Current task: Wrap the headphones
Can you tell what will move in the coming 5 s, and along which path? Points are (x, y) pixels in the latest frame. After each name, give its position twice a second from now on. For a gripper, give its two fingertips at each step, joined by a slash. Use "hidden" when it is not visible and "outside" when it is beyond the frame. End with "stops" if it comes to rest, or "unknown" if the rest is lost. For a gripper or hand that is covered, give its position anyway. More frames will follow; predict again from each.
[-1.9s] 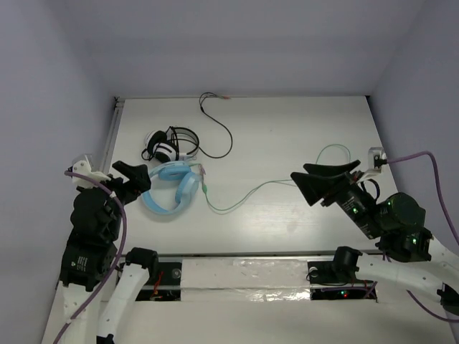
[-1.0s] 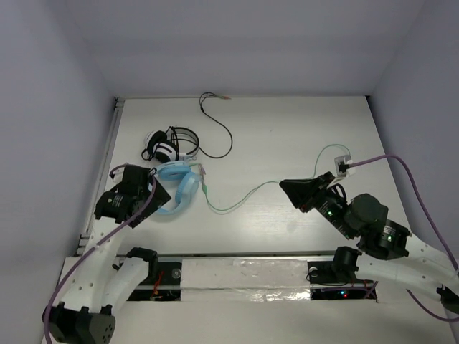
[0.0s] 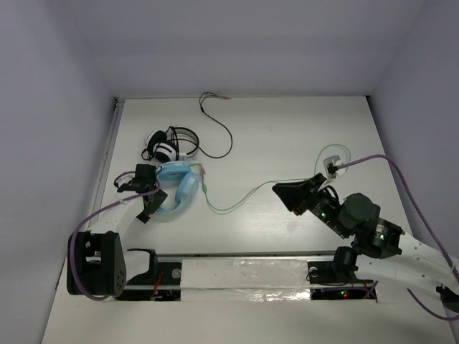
light blue headphones with green cable: (173, 186) (174, 185) (185, 181) (200, 149) (215, 127) (219, 118) (221, 94) (220, 80) (218, 82) (223, 106) (232, 137)
robot's left gripper: (148, 216)/(159, 203) (150, 208)/(155, 202) (160, 201)/(162, 199) (169, 158)/(172, 157) (185, 127)/(187, 127) (188, 119)/(190, 118) (190, 92)/(192, 92) (192, 78)/(194, 78) (191, 74)/(193, 74) (191, 136)/(193, 134) (201, 146)/(203, 145)
robot's right gripper: (272, 186)/(275, 184) (271, 186)/(273, 185) (274, 186)/(274, 186) (268, 189)/(271, 187) (250, 187)/(268, 174) (249, 176)/(267, 167) (252, 167)/(267, 160) (252, 169)/(264, 165) (257, 175)/(257, 175) (253, 189)/(253, 189) (239, 209)/(239, 209)

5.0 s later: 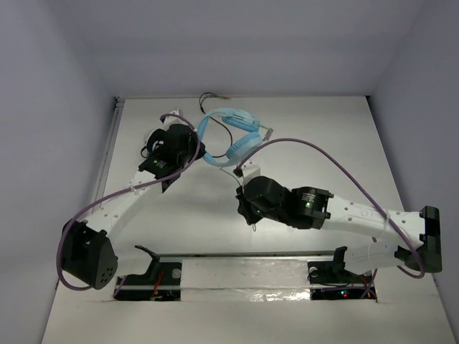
light blue headphones with green cable: (232, 137) (238, 169) (239, 189) (246, 202) (245, 192) (241, 177) (240, 164) (240, 151) (239, 140) (238, 129) (234, 120)
robot's left gripper: (201, 146)/(203, 145) (211, 165)/(213, 166) (215, 172)/(217, 173) (227, 183)/(229, 184) (226, 170)/(228, 172) (223, 157)/(224, 158) (222, 146)/(223, 147) (220, 138)/(222, 138) (218, 122)/(219, 123) (214, 112)/(216, 112) (212, 107)/(214, 108)
robot's right gripper: (239, 209)/(239, 209) (264, 193)/(264, 193) (277, 188)/(277, 188) (278, 173)/(278, 173) (276, 168)/(276, 168) (263, 167)/(264, 166) (254, 165)/(265, 161) (248, 163)/(260, 158) (247, 165)/(258, 161) (247, 170)/(257, 167) (250, 180)/(250, 180)

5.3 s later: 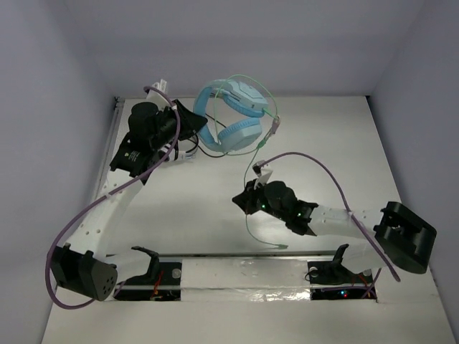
light blue headphones with green cable: (231, 115) (221, 117) (219, 116) (223, 121) (230, 144) (238, 184) (239, 209) (246, 216) (243, 204) (239, 188) (239, 173)
robot's left gripper: (204, 119)/(206, 118) (197, 129)/(199, 128) (199, 129)/(200, 127) (200, 133)/(201, 131) (201, 150)/(203, 149) (206, 183)/(209, 183) (210, 194)/(213, 195) (223, 199)/(225, 200) (219, 182)/(221, 183) (221, 167)/(223, 168) (222, 151)/(223, 151)
robot's right gripper: (233, 198)/(233, 198) (230, 226)/(230, 226) (234, 227)/(234, 227) (233, 223)/(233, 223) (230, 226)/(230, 226) (242, 217)/(242, 217) (259, 199)/(259, 199) (276, 179)/(276, 179) (279, 177)/(279, 177) (257, 184)/(258, 183) (246, 182)/(252, 181)

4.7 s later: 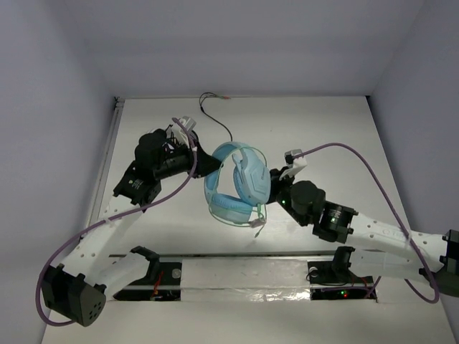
light blue headphones with green cable: (238, 183) (240, 166) (240, 161) (234, 134) (234, 134) (235, 146) (240, 159) (243, 163) (245, 167) (248, 172) (254, 165)
robot's left gripper: (221, 162)/(223, 163) (221, 147)/(223, 147) (221, 143)/(223, 144) (213, 129)/(215, 129) (207, 142)/(209, 141) (206, 155)/(208, 153) (212, 168)/(215, 167) (210, 172)/(213, 171) (214, 171)/(216, 171) (215, 175)/(218, 174) (221, 171)/(224, 171)
robot's right gripper: (249, 179)/(253, 178) (242, 183)/(248, 181) (235, 190)/(240, 188) (232, 196)/(232, 196) (229, 205)/(229, 205) (221, 205)/(221, 205) (221, 180)/(222, 180) (227, 167)/(227, 167) (222, 165)/(229, 168) (224, 163)/(233, 167) (251, 155)/(251, 155)

